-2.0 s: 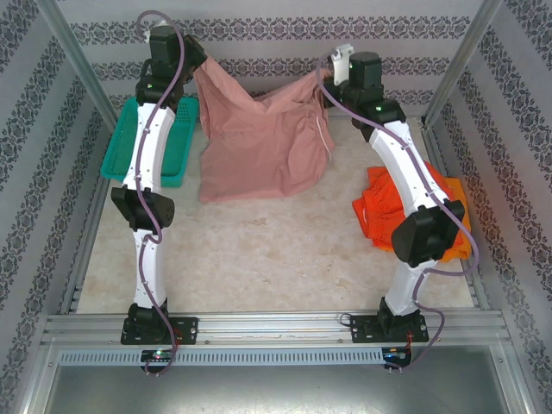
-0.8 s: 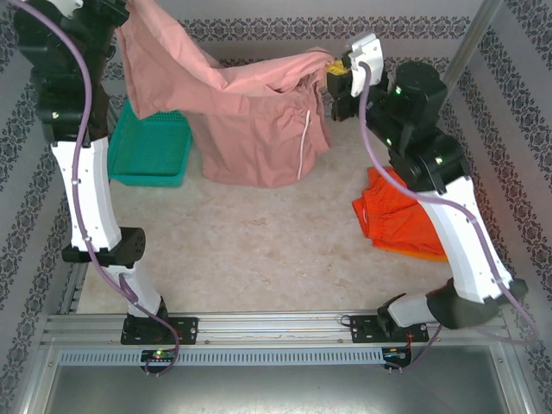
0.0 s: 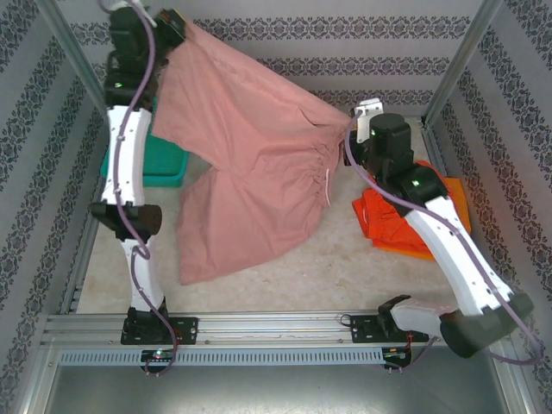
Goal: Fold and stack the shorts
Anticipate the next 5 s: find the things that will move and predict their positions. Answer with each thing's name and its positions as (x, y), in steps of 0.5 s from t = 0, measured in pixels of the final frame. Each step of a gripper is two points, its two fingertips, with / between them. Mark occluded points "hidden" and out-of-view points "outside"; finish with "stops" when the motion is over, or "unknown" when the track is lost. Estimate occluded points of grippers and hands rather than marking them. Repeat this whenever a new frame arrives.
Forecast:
pink shorts: (244, 155) (269, 179) (270, 180) (270, 180) (270, 180) (267, 186) (266, 192) (263, 194) (261, 197) (260, 198) (262, 193)
robot's left gripper: (174, 15)/(174, 15) (216, 75)/(226, 68) (223, 73)/(248, 61) (233, 180)/(255, 169) (243, 208)/(264, 200) (235, 222)/(255, 214) (227, 234)/(246, 224) (220, 242)/(239, 231) (212, 240)/(236, 228) (202, 247)/(227, 234) (195, 249)/(220, 235)
robot's right gripper: (354, 131)/(355, 130) (344, 123)/(359, 125) (331, 119)/(353, 124) (296, 149)/(316, 154) (283, 136)/(302, 143) (291, 132)/(310, 141) (304, 132)/(321, 145) (300, 129)/(316, 143) (287, 137)/(309, 146) (289, 185)/(311, 193) (306, 164)/(325, 176)

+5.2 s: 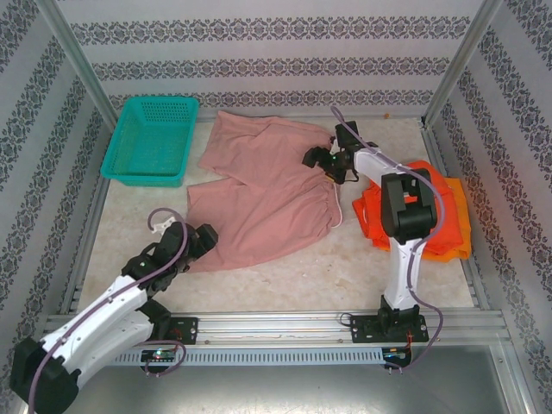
pink shorts: (263, 190) (263, 189) (264, 189) (267, 182) (271, 176) (272, 171) (270, 168) (265, 170) (256, 183) stops
robot's left gripper: (188, 248)/(210, 232) (179, 276)/(194, 262) (191, 267)/(197, 261) (193, 234)/(193, 234) (191, 196)/(191, 196) (192, 174)/(192, 174) (185, 170)/(185, 170) (174, 166)/(174, 166) (160, 151)/(160, 151) (181, 130)/(181, 130) (202, 108)/(202, 108)
robot's right gripper: (306, 163)/(326, 175) (321, 145)/(344, 155) (324, 164)/(347, 172) (309, 193)/(335, 180) (326, 235)/(335, 215) (330, 233)/(334, 219) (331, 223)/(331, 222) (339, 209)/(339, 208) (343, 215)/(343, 214) (347, 218)/(347, 217) (351, 208)/(351, 208)

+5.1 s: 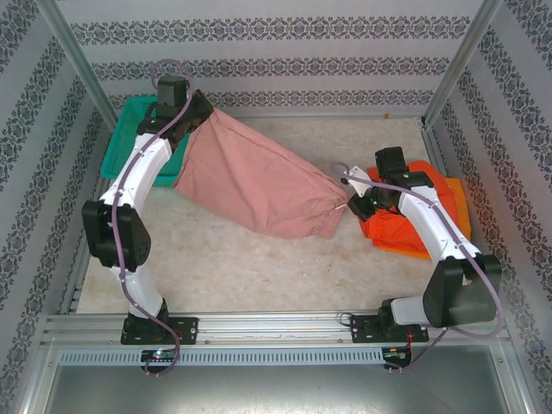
pink shorts: (254, 180) (261, 179) (267, 180) (268, 181) (266, 190) (259, 207) stops
robot's left gripper: (206, 105)/(206, 105) (225, 102)/(227, 100) (226, 108)/(247, 91) (234, 175)/(252, 160) (233, 197)/(250, 183) (208, 230)/(227, 214) (186, 224)/(207, 205) (180, 241)/(199, 221) (215, 195)/(238, 183) (298, 185)/(315, 182) (321, 193)/(328, 192)
robot's right gripper: (351, 206)/(352, 206) (354, 197)/(358, 196) (341, 156)/(369, 159) (308, 181)/(330, 192) (314, 174)/(335, 186) (307, 184)/(329, 192) (298, 167)/(318, 177) (299, 170)/(317, 183) (313, 154)/(335, 161) (342, 179)/(367, 186) (348, 187)/(369, 200)

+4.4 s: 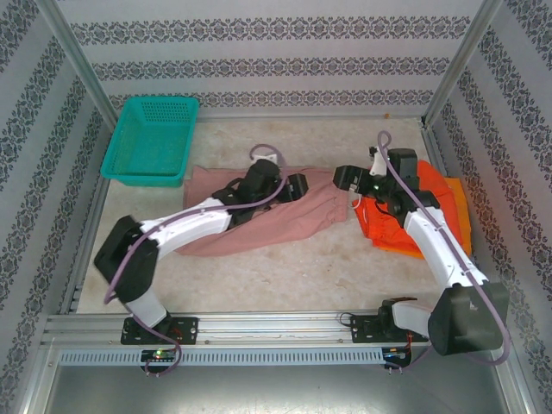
pink shorts: (259, 207) (257, 208) (254, 210) (255, 210) (256, 210) (256, 210) (291, 202) (307, 201) (290, 208) (279, 212) (279, 212)
robot's left gripper: (283, 186)/(303, 182) (323, 188)/(331, 186) (304, 212)/(308, 211) (301, 213)/(305, 212) (299, 213)/(304, 211) (280, 182)/(294, 178) (246, 187)/(264, 182) (231, 201)/(250, 194) (220, 224)/(239, 216) (206, 222)/(225, 210) (222, 202)/(243, 189)
robot's right gripper: (336, 174)/(361, 180) (350, 185)/(372, 197) (335, 201)/(351, 213) (319, 206)/(333, 215) (319, 208)/(322, 209) (333, 201)/(333, 202) (358, 172)/(359, 171) (365, 153)/(366, 153) (311, 160)/(312, 160) (232, 190)/(256, 182) (279, 180)/(305, 181)

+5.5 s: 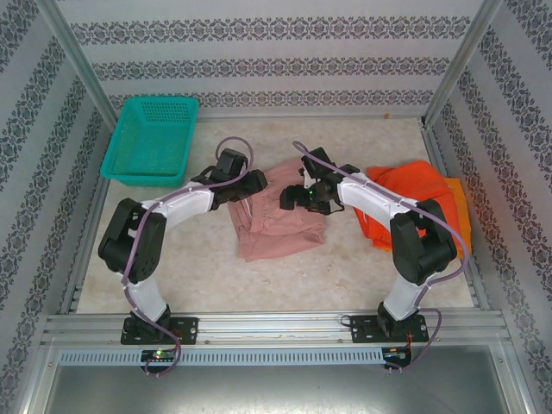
pink shorts: (279, 212) (279, 212) (265, 212) (260, 215) (259, 216) (259, 216) (260, 215) (261, 214) (263, 212) (266, 206) (273, 202)
robot's left gripper: (247, 189)/(262, 182) (256, 185)/(256, 185) (232, 194)/(232, 194) (217, 208)/(232, 199) (210, 226)/(227, 214) (216, 227)/(233, 214) (221, 217)/(232, 208) (220, 217)/(232, 209) (228, 211)/(231, 209) (250, 177)/(250, 177) (305, 139)/(305, 139)
robot's right gripper: (285, 206)/(309, 209) (286, 205)/(310, 210) (292, 213)/(315, 218) (295, 217)/(319, 221) (290, 210)/(314, 210) (285, 214)/(309, 213) (282, 220)/(306, 219) (282, 223)/(306, 222) (282, 224)/(305, 223) (296, 203)/(321, 203) (340, 185)/(367, 192)

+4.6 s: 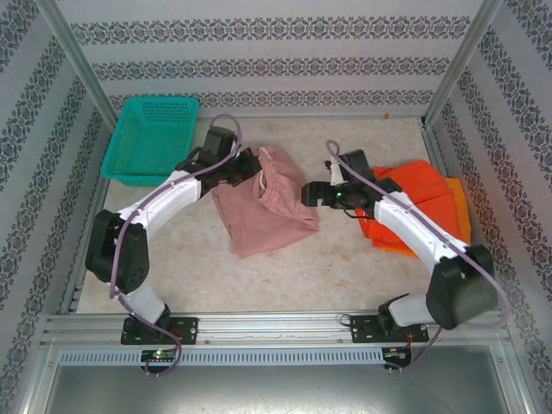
pink shorts: (267, 204) (275, 202) (283, 200) (285, 199) (281, 200) (272, 202) (262, 204) (268, 201) (275, 198) (294, 196) (310, 196)
robot's left gripper: (259, 167)/(259, 167) (313, 135)/(313, 135) (313, 146)/(320, 144) (279, 167)/(300, 158) (253, 219)/(272, 209) (225, 221)/(245, 211) (215, 222)/(237, 214) (215, 222)/(237, 214) (216, 224)/(237, 217) (215, 214)/(236, 206) (212, 228)/(233, 218)
robot's right gripper: (305, 197)/(330, 198) (346, 184)/(372, 191) (346, 185)/(369, 197) (343, 179)/(365, 194) (334, 193)/(356, 207) (332, 191)/(353, 205) (321, 193)/(339, 206) (324, 194)/(327, 196) (344, 177)/(346, 177) (381, 159)/(383, 159) (320, 153)/(322, 152)

